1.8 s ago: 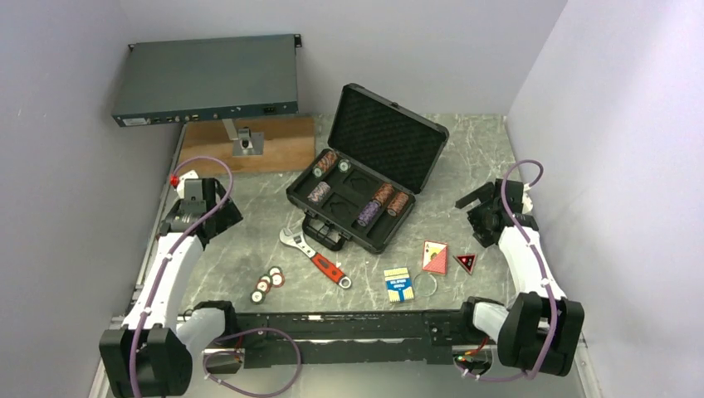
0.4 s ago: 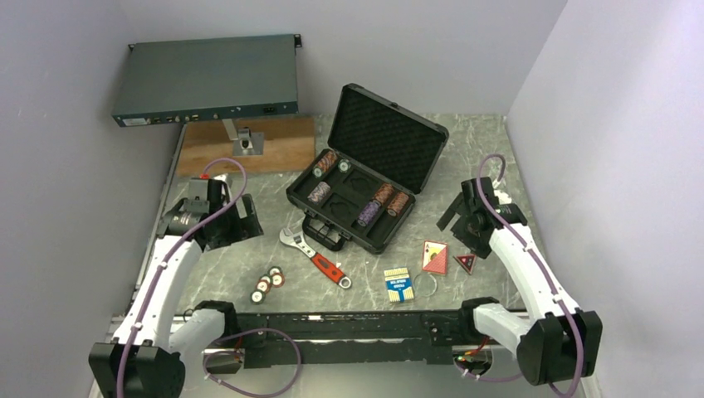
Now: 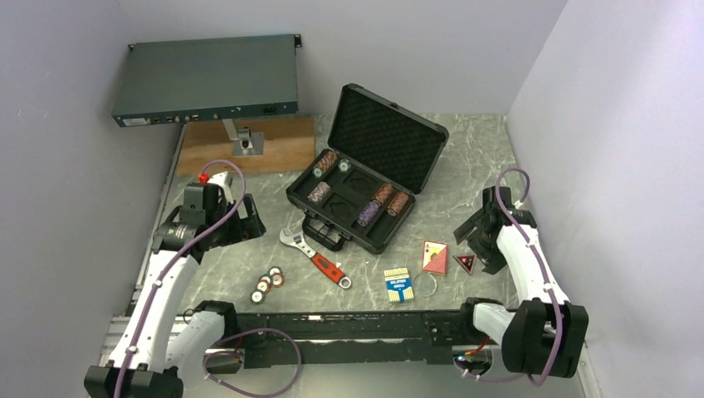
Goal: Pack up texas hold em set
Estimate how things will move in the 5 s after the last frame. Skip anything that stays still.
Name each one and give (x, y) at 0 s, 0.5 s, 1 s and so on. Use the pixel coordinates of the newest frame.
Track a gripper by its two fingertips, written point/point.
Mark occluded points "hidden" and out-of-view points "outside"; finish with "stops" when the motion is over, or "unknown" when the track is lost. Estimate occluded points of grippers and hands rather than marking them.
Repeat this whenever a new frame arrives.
robot's right gripper: (461, 244)/(483, 268) (465, 251)/(482, 279) (463, 252)/(476, 278) (465, 255)/(475, 278) (464, 253)/(474, 278) (448, 232)/(470, 255) (433, 232)/(461, 245) (415, 240)/(445, 245) (416, 243)/(445, 246) (417, 246)/(445, 251) (421, 253)/(443, 258)

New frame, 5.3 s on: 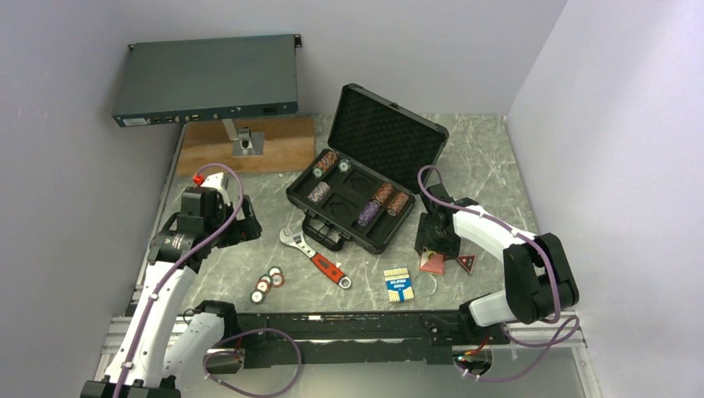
red card deck: (433, 257) (415, 228) (396, 198) (378, 172) (366, 173) (361, 174) (362, 176) (362, 177) stops
robot's right gripper: (422, 253)/(442, 258) (415, 212)/(437, 213) (392, 188)/(412, 179) (362, 170)/(378, 156) (350, 169)/(363, 153) (347, 176)/(357, 159) (348, 176)/(360, 161) (347, 180)/(359, 165) (352, 182)/(364, 167) stops

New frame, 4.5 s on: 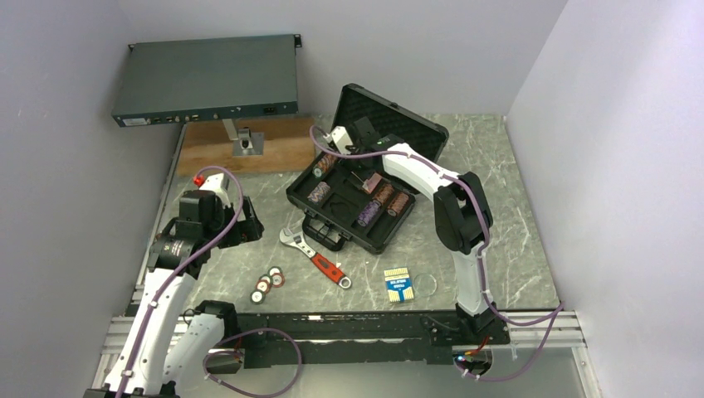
robot's right gripper: (354, 182)/(366, 168) (353, 185)/(365, 171) (352, 188)/(364, 174) (352, 192)/(372, 174) (338, 171)/(357, 161) (332, 153)/(337, 153) (340, 174)/(344, 174) (352, 181)/(356, 182) (361, 183)/(365, 183) (365, 182)/(376, 181) (380, 164)/(410, 172)

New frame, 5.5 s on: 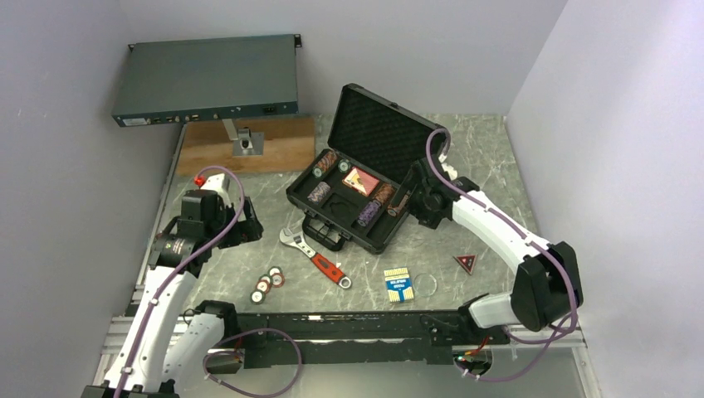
red card deck: (361, 181) (361, 181) (363, 179) (374, 171) stops
blue card deck: (398, 285) (398, 285) (398, 285) (398, 285) (398, 285) (398, 285) (398, 285) (398, 285) (397, 285) (392, 269) hidden
black poker case: (367, 170) (367, 170) (368, 168) (376, 160) stops
robot's right gripper: (394, 206)/(418, 221) (389, 229)/(402, 237) (397, 227)/(398, 228) (418, 204)/(427, 206) (415, 193)/(439, 194) (386, 248)/(418, 248) (376, 285)/(408, 280) (388, 293)/(418, 289) (387, 291)/(409, 288) (380, 275)/(402, 269) (376, 232)/(394, 218)

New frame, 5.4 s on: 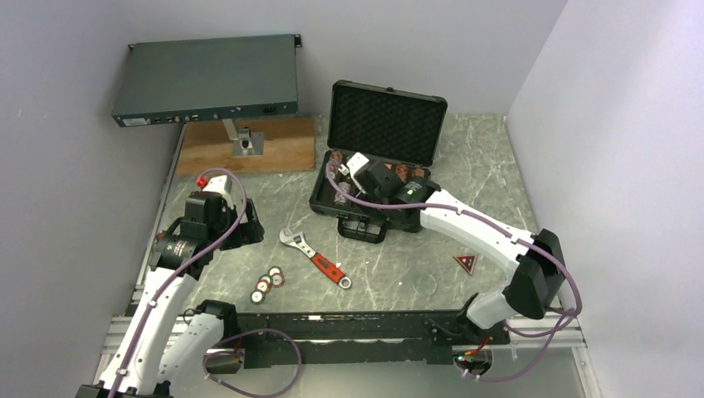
robot's right gripper: (379, 210)/(394, 193) (373, 211)/(382, 192) (372, 210)/(377, 191) (369, 209)/(373, 190) (371, 209)/(375, 190) (370, 209)/(380, 182) (358, 176)/(373, 164) (377, 170)/(378, 170) (376, 189)/(376, 189) (371, 190)/(384, 191) (373, 194)/(382, 193)

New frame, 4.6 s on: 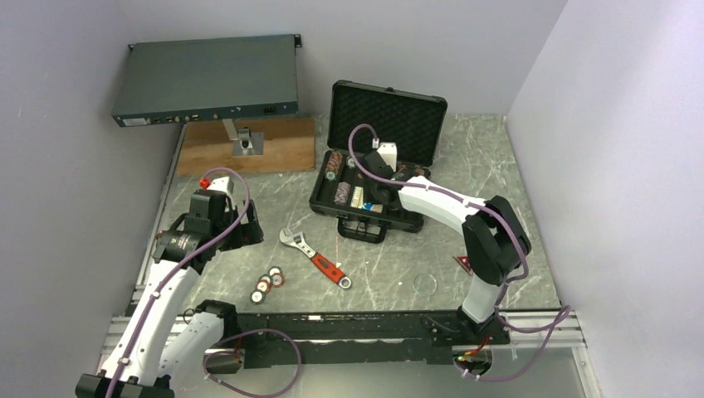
clear round dealer button: (425, 285) (425, 285) (425, 285) (425, 285) (425, 285) (425, 285) (425, 285) (425, 285) (425, 285) (421, 281) (417, 259)
robot's right gripper: (372, 196)/(385, 196) (372, 193)/(381, 192) (372, 189)/(377, 189) (373, 188)/(380, 188) (379, 190)/(407, 190) (402, 222)/(434, 227) (415, 272)/(445, 287) (413, 284)/(441, 301) (414, 283)/(441, 300) (414, 278)/(430, 287) (410, 256)/(428, 264)

